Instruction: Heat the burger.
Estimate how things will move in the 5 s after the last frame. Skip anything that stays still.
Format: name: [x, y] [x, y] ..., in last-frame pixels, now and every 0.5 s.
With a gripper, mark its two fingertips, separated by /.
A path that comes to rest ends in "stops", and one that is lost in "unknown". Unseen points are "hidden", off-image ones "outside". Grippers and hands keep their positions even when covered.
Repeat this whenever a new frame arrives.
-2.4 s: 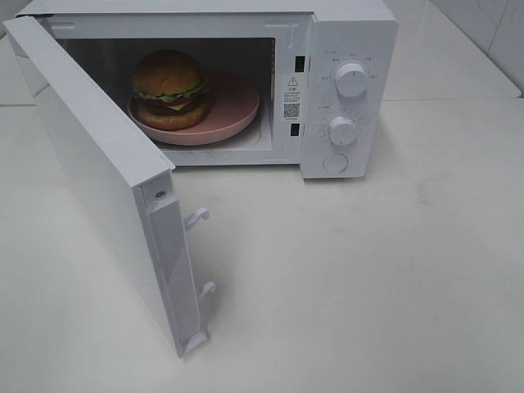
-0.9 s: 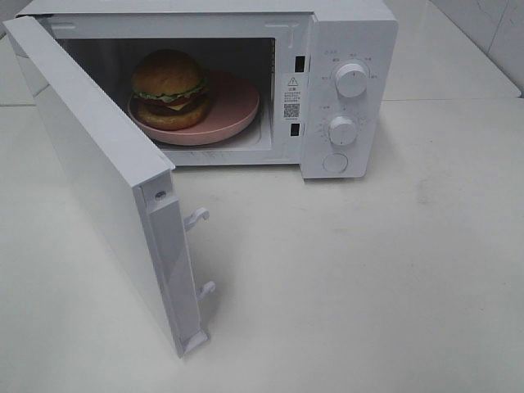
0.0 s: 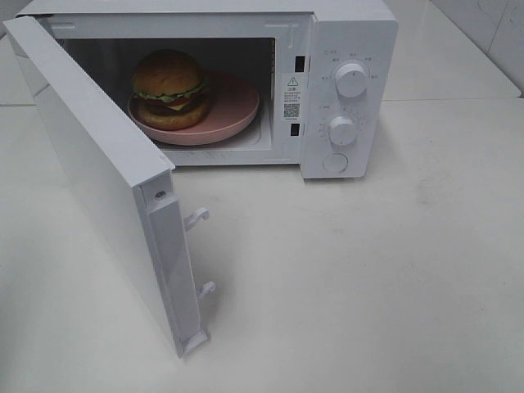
white microwave door: [102, 175] [102, 175] [102, 175] [108, 172] [131, 158] [160, 131] [169, 111] [169, 103] stops
left gripper: outside outside outside outside [104, 134]/[108, 140] [171, 102]/[177, 106] [219, 74]/[225, 77] [255, 70]/[261, 73] [254, 73]/[260, 76] [242, 72]/[249, 76] [231, 151]/[231, 161]

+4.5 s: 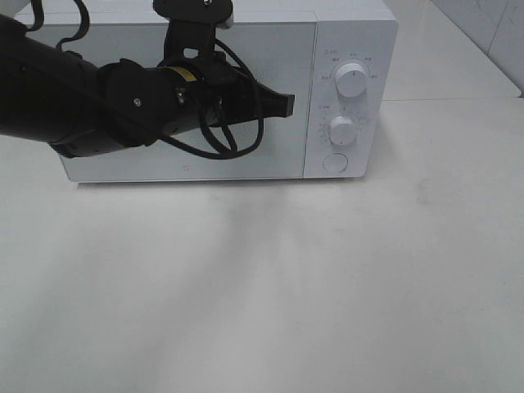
left gripper: [242, 72]/[249, 76] [231, 151]/[231, 161] [220, 230]/[213, 245] outside outside outside outside outside outside outside outside

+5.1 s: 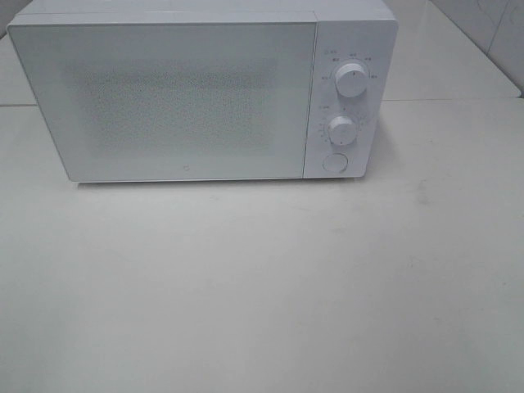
right gripper: outside outside outside outside [479, 100]/[483, 85] [434, 129]/[438, 116] [380, 158]/[386, 149] [358, 161]/[366, 156] [341, 151]/[362, 148] [324, 138]/[360, 138] [311, 127]/[360, 128]

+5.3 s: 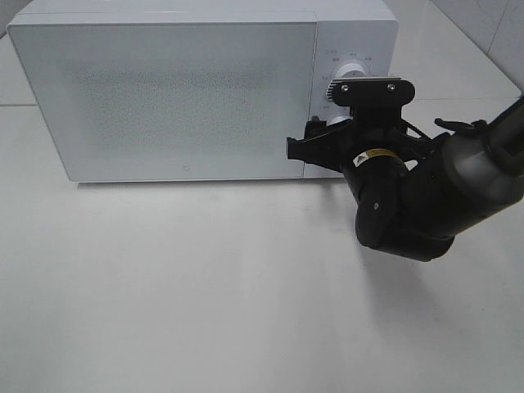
right gripper: [314, 123]/[365, 124] [310, 126]/[362, 127] [327, 126]/[354, 128] [328, 124]/[353, 130] [331, 122]/[352, 133] [337, 119]/[348, 139] [343, 118]/[341, 142] [344, 118]/[340, 142] [343, 117]/[339, 144] [344, 117]/[339, 158] [334, 125]/[338, 163]

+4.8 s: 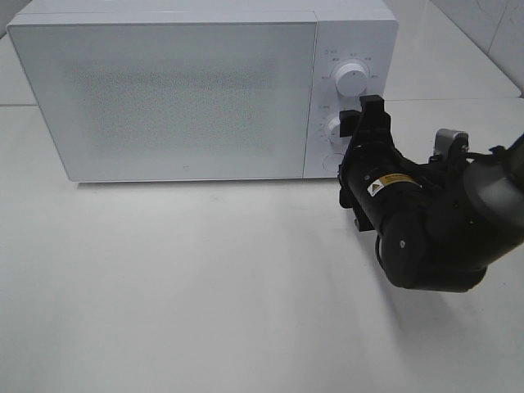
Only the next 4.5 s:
right gripper: [346, 120]/[344, 169] [316, 133]/[329, 154] [295, 208]/[295, 167] [305, 271]/[299, 246] outside outside outside outside outside outside

